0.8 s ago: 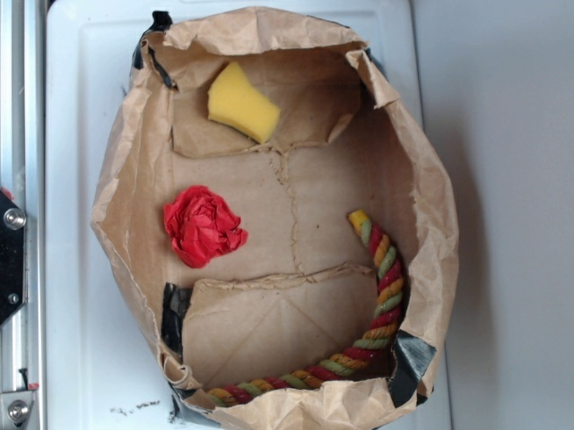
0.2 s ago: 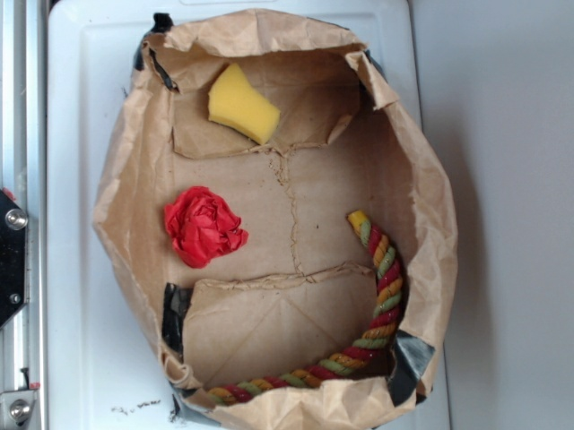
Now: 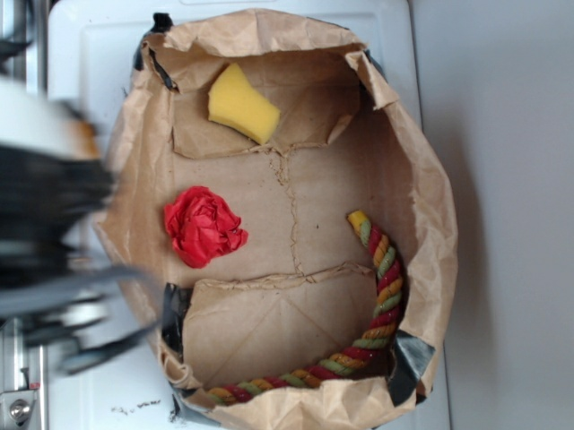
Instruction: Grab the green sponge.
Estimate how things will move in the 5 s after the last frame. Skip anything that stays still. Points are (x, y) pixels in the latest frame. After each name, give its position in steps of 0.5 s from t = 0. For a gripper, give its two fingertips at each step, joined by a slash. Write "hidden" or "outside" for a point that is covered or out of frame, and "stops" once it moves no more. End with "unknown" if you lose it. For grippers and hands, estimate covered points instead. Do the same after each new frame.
black robot gripper: (58, 300)/(58, 179) (263, 258)/(223, 149) (298, 225)/(242, 134) (334, 193)/(261, 119) (332, 197)/(269, 110) (320, 208)/(279, 99) (300, 211)/(303, 82) (285, 212)/(300, 81) (274, 210)/(296, 80) (254, 196)/(285, 77) (246, 184)/(280, 72)

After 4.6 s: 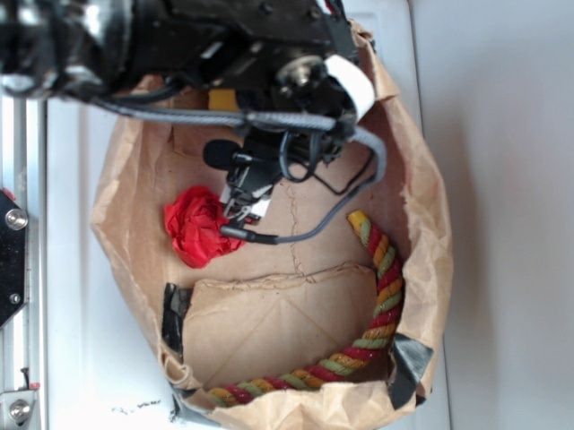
yellow sponge: (243, 103) (243, 103) (243, 103) (242, 104) (237, 107) (229, 114) (228, 116) (240, 107) (253, 97) (279, 94) (298, 140)
red crumpled paper: (205, 226) (205, 226) (205, 226) (204, 226) (200, 228) (200, 230) (200, 230) (193, 231) (186, 232) (180, 232) (180, 232)
black robot gripper: (248, 193)/(283, 76) (246, 181)/(279, 71) (244, 170)/(276, 65) (240, 161)/(271, 63) (231, 157)/(256, 76) (228, 146)/(246, 95) (227, 142)/(244, 100) (248, 133)/(260, 91) (269, 124)/(276, 81) (302, 122)/(306, 78) (322, 169)/(326, 121)

